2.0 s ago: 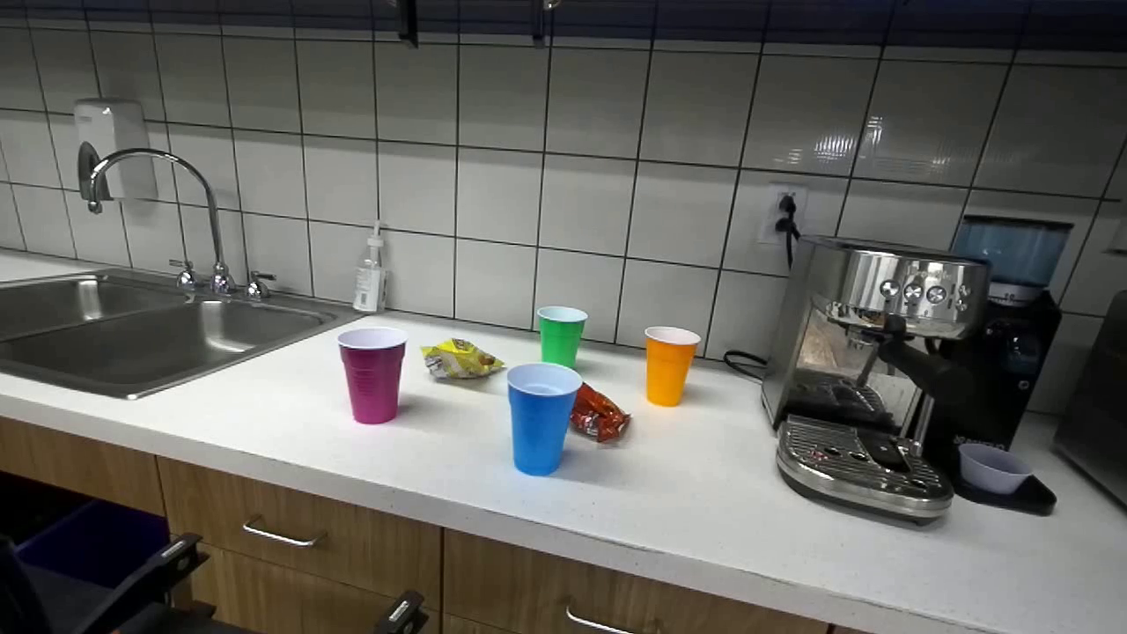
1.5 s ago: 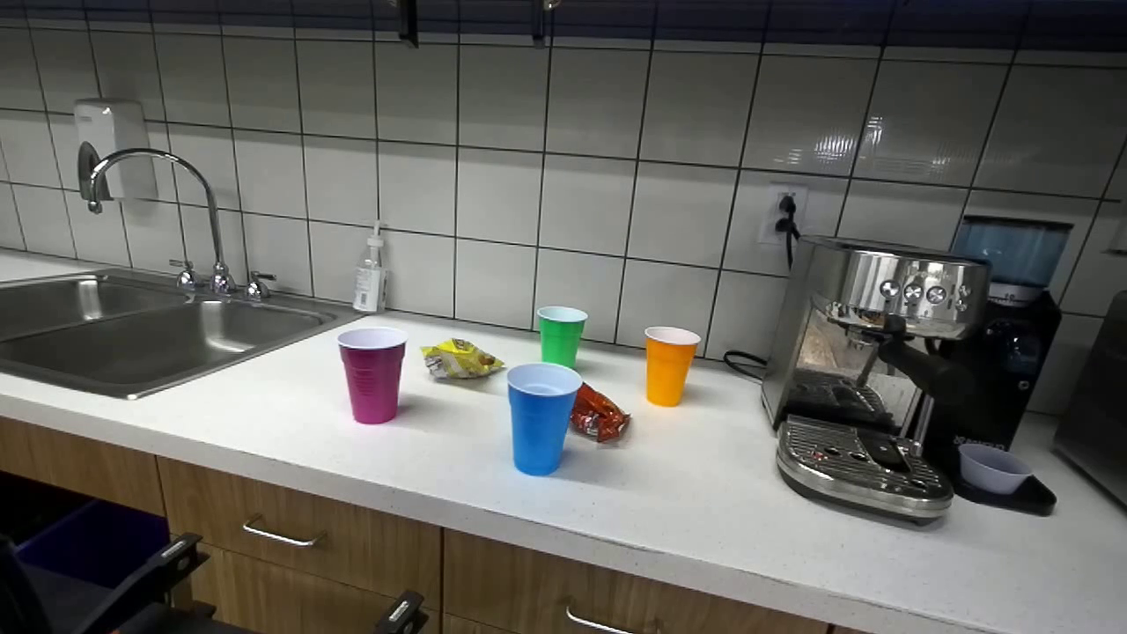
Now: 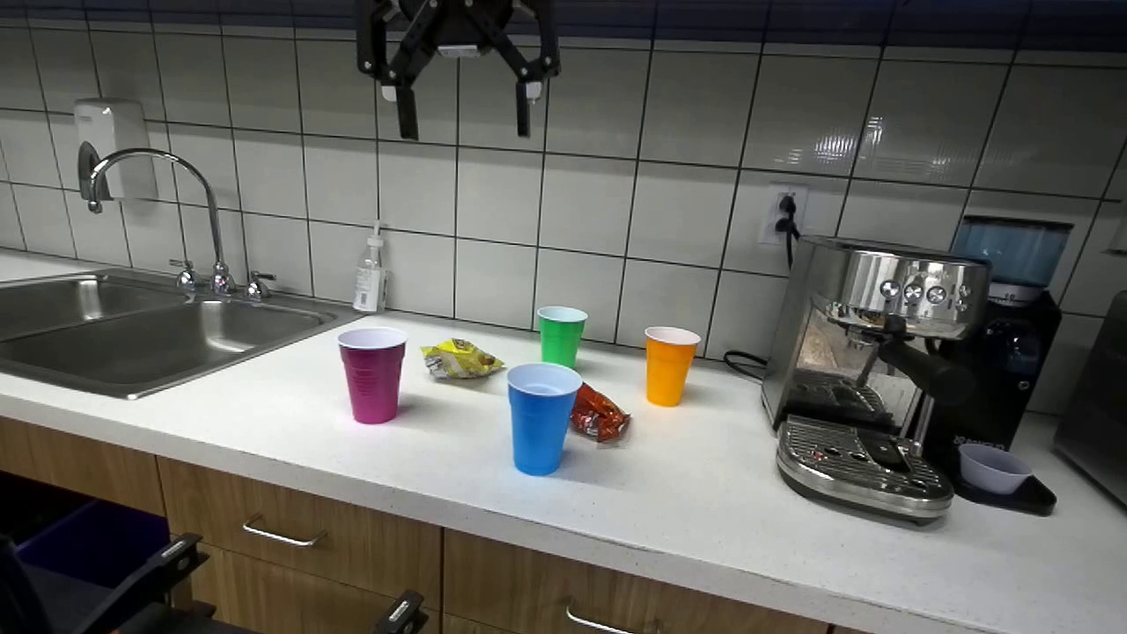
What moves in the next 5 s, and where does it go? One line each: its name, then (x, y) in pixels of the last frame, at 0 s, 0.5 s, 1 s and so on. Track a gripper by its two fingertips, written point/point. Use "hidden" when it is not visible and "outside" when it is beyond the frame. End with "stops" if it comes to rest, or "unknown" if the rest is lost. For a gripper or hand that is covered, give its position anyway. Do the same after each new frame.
gripper: (523, 138)/(416, 141) (516, 192)/(417, 194) (520, 242)/(429, 244) (528, 275)/(447, 278) (528, 293)/(455, 296) (540, 301)/(474, 304) (549, 301)/(489, 304) (552, 304)/(496, 309) (555, 309)/(504, 313) (557, 314)/(509, 316) (558, 320)/(511, 321)

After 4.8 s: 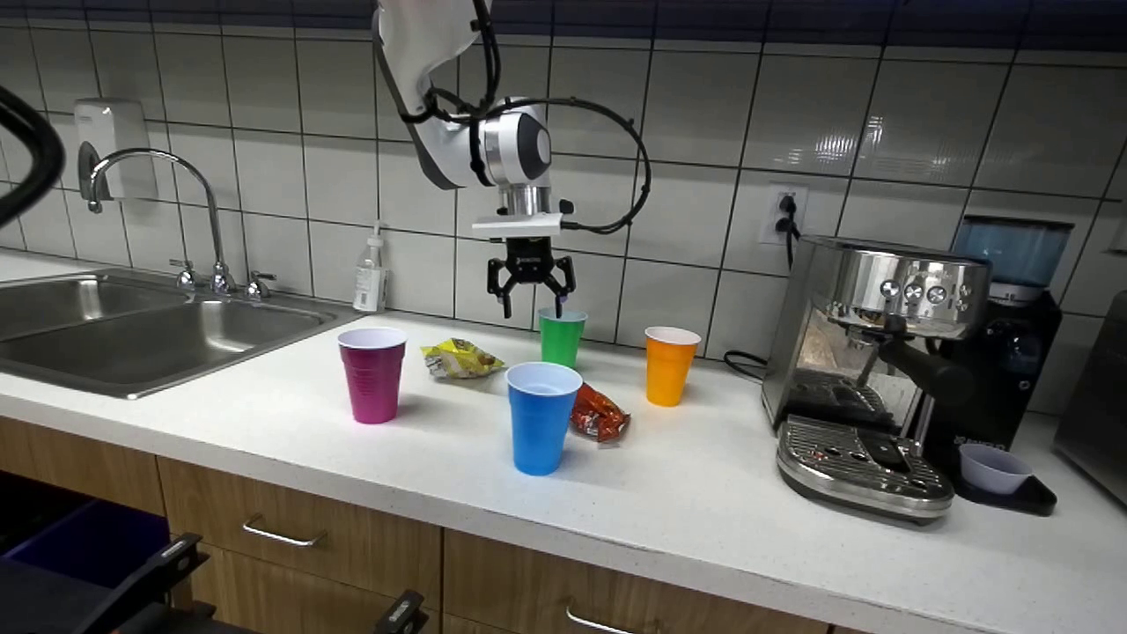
green plastic cup: (560, 338) (560, 338) (560, 338) (560, 338) (560, 338) (561, 337) (560, 337) (557, 339) (553, 342) (538, 346) (522, 351)
gripper: (558, 318)/(510, 320) (558, 322)/(511, 323) (558, 323)/(512, 323) (552, 328)/(521, 329) (541, 329)/(537, 329) (544, 329)/(542, 329) (544, 327)/(542, 327) (541, 327)/(539, 327) (534, 331)/(532, 330) (519, 333)/(517, 333) (503, 336)/(500, 336)

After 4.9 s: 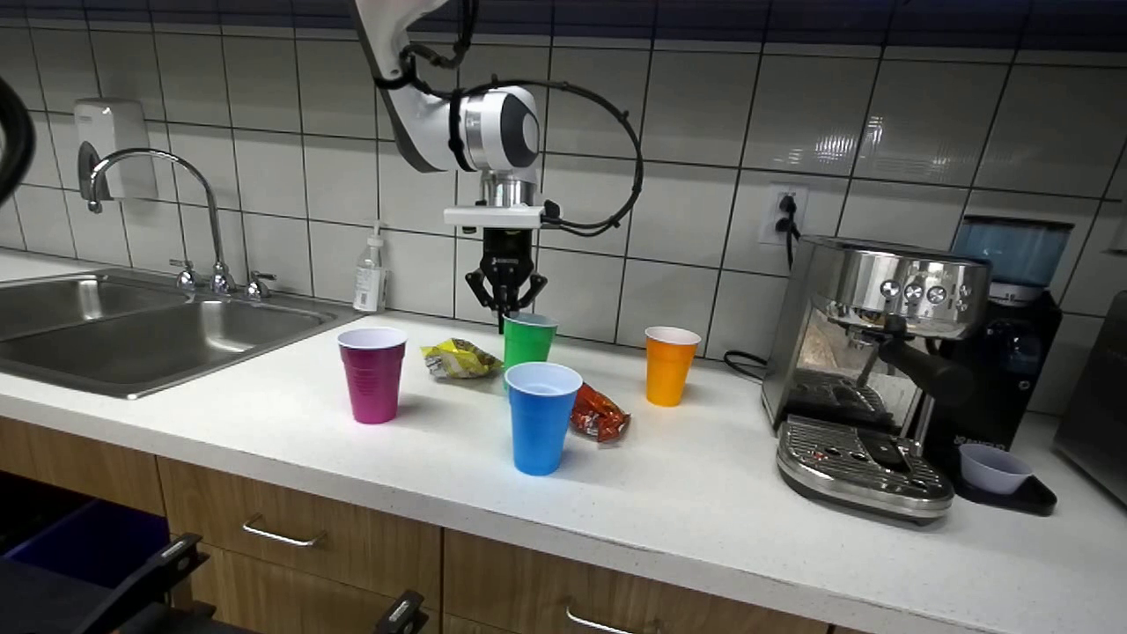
green plastic cup: (527, 350) (512, 354) (498, 352) (489, 345) (482, 335) (482, 305) (498, 287) (519, 296) (534, 306) (544, 318) (546, 334)
gripper: (507, 336)/(505, 336) (490, 336)/(487, 336) (477, 335)/(474, 335) (464, 333)/(462, 333) (457, 315)/(454, 315) (457, 285)/(454, 285) (470, 268)/(467, 268) (491, 273)/(488, 273) (508, 285)/(504, 285) (515, 294)/(511, 294) (515, 312)/(512, 312)

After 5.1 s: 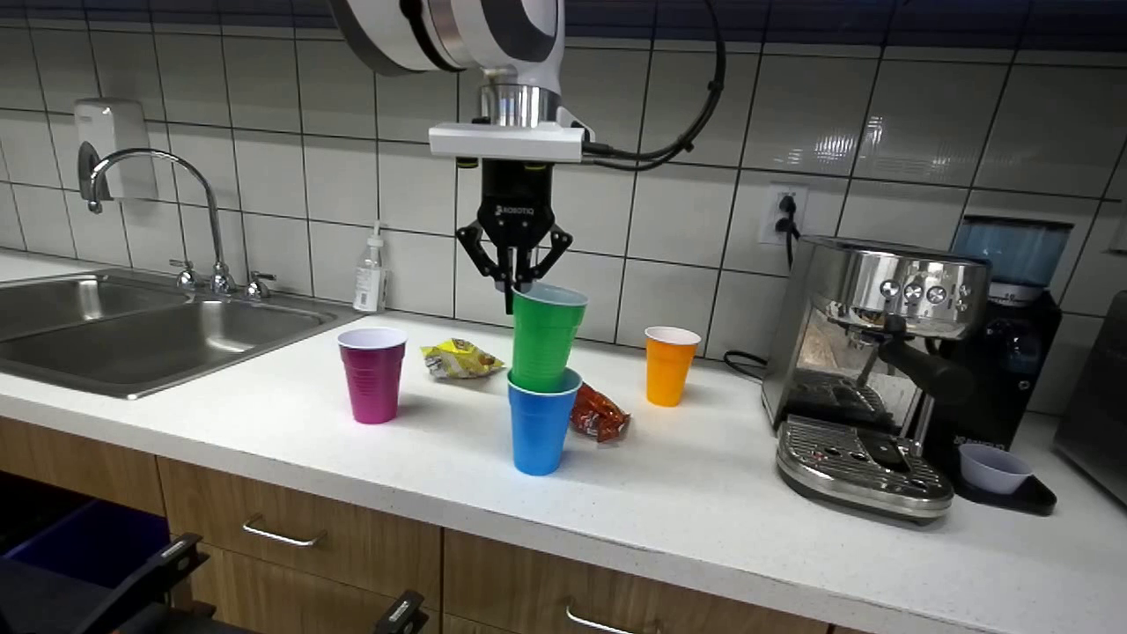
green plastic cup: (546, 336) (551, 352) (553, 367) (550, 383) (535, 409) stops
gripper: (516, 314)/(512, 314) (523, 329)/(520, 329) (526, 347)/(523, 347) (523, 358)/(520, 358) (538, 359)/(502, 358) (556, 348)/(487, 345) (568, 328)/(500, 326) (585, 314)/(521, 312) (604, 317)/(545, 315) (624, 322)/(569, 320) (645, 323)/(593, 318)

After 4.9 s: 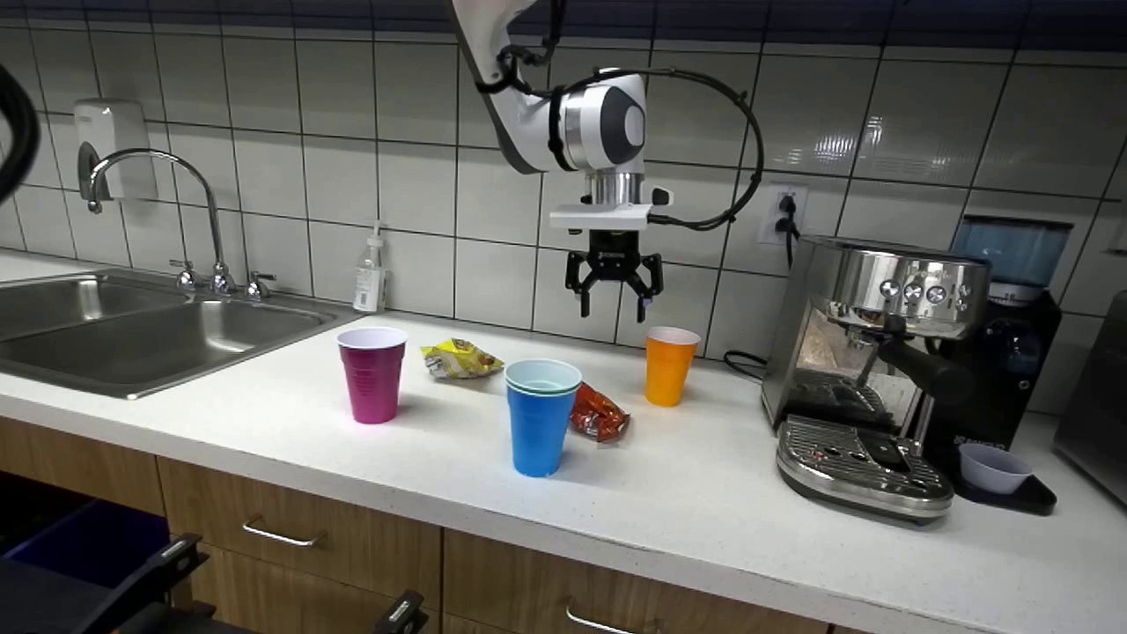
gripper: (640, 323)/(587, 319) (657, 326)/(607, 321) (666, 331)/(617, 325) (670, 340)/(621, 334) (665, 348)/(627, 343) (651, 353)/(642, 351) (649, 350)/(646, 350) (651, 344)/(649, 344) (651, 341)/(648, 340) (649, 338)/(647, 338) (648, 352)/(646, 351)

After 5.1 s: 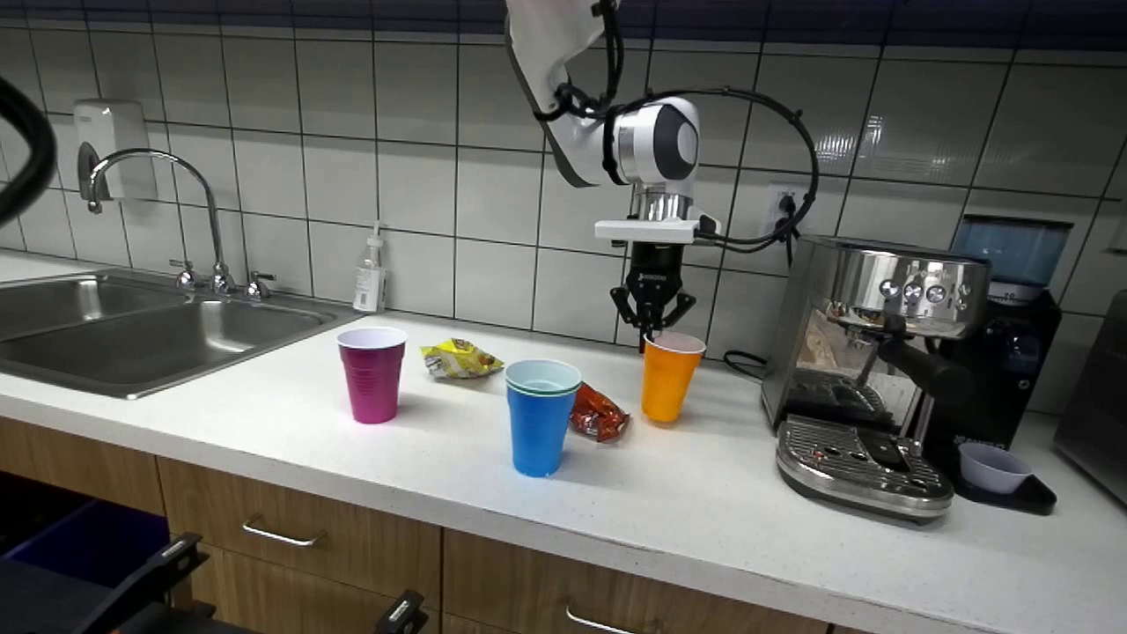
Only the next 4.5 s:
orange plastic cup: (669, 375) (672, 390) (669, 396) (662, 384) (655, 372) (645, 355) (629, 327) (606, 307) (574, 306) (557, 313)
gripper: (648, 356)/(645, 356) (651, 369)/(648, 369) (644, 374)/(641, 374) (640, 375)/(637, 374) (629, 358)/(626, 358) (620, 330)/(617, 330) (605, 299)/(602, 299) (579, 283)/(575, 283) (544, 284)/(540, 283) (528, 289)/(525, 289)

